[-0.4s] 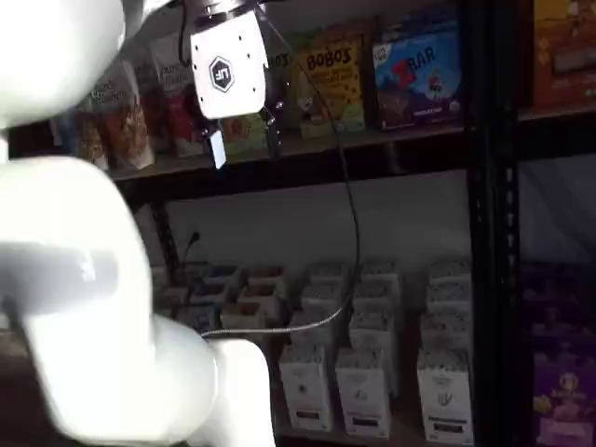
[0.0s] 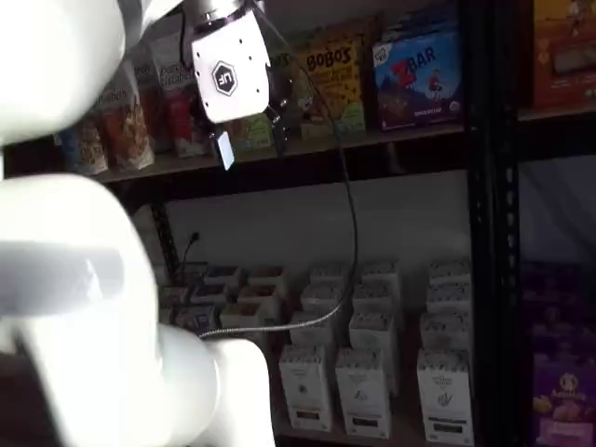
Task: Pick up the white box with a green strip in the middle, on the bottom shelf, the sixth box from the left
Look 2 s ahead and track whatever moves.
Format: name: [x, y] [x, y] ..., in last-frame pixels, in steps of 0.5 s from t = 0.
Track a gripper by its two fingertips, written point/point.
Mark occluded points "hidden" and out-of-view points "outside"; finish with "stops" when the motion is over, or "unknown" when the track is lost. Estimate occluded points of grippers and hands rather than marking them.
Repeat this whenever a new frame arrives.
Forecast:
gripper: [229, 160]/[279, 149] [254, 192]/[300, 178] [275, 245]/[319, 235] [295, 302]/[337, 298] [315, 346]/[356, 343]

